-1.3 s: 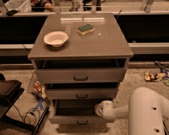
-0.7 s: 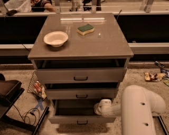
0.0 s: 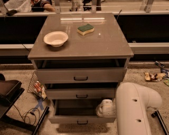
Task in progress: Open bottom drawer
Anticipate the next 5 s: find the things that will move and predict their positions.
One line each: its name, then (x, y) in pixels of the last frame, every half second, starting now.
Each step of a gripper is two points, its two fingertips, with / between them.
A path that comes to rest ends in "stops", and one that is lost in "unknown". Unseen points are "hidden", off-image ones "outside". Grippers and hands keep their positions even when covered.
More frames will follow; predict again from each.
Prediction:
gray drawer with black handle: (82, 109) (82, 113) (82, 116) (82, 116) (82, 116) (82, 116) (82, 116) (82, 119) (82, 121) (82, 122) (82, 124)
white robot gripper: (97, 113)/(98, 115) (99, 120)/(100, 122) (100, 124)/(101, 127) (98, 123)/(99, 125) (95, 119)/(95, 121) (92, 116)/(92, 119) (91, 117)/(92, 119) (93, 123)/(94, 125) (95, 129)/(96, 131) (97, 130)/(98, 133) (97, 132)/(98, 134)

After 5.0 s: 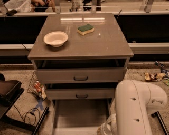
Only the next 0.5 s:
white robot gripper: (97, 132)/(98, 134) (97, 126)/(99, 134)

